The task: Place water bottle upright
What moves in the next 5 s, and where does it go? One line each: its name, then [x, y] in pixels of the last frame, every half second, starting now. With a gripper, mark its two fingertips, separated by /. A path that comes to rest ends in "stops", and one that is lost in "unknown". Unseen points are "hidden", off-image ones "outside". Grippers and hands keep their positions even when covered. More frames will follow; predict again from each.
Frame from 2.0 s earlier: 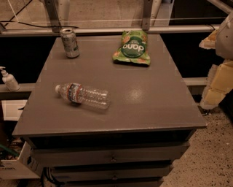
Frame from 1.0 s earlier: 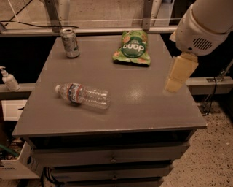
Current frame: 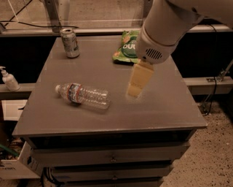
clear plastic water bottle: [83, 96] [83, 96] [83, 96] [83, 96] [83, 96] [83, 96] [83, 96] [84, 94] [84, 92] [85, 90] [84, 78]
white gripper with yellow fingers: [131, 98]/[140, 44] [114, 103]/[123, 49] [102, 104]/[112, 53] [94, 104]/[104, 55] [86, 104]/[96, 57] [75, 105]/[84, 59] [67, 107]/[74, 63] [70, 104]/[75, 75] [72, 101]/[76, 87] [73, 98]/[78, 84] [73, 85]/[77, 70]

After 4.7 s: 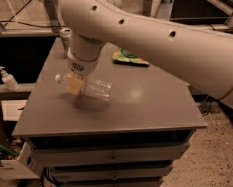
clear plastic water bottle: [85, 87] [83, 73] [82, 66] [82, 63] [83, 62] [83, 62] [81, 62] [81, 59] [84, 59] [87, 62] [90, 68]
white gripper with yellow fingers: [73, 95]/[78, 80] [73, 81]/[77, 66] [73, 73]/[78, 57] [73, 67]/[78, 53] [74, 66]/[79, 51] [74, 66]/[79, 51] [72, 66]/[78, 51] [72, 63]/[77, 48] [75, 64]/[80, 49] [78, 68]/[83, 52] [82, 72]/[87, 56]

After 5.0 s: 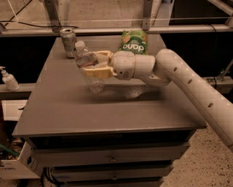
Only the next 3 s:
clear plastic water bottle: [90, 68] [91, 67] [93, 66] [93, 66] [92, 66] [95, 65] [94, 65]
white gripper with yellow fingers: [82, 72]/[87, 56] [83, 71]/[88, 56] [85, 70]/[90, 56] [88, 80]/[95, 52] [91, 89]/[99, 47] [102, 85]/[111, 42] [118, 79]/[126, 34]

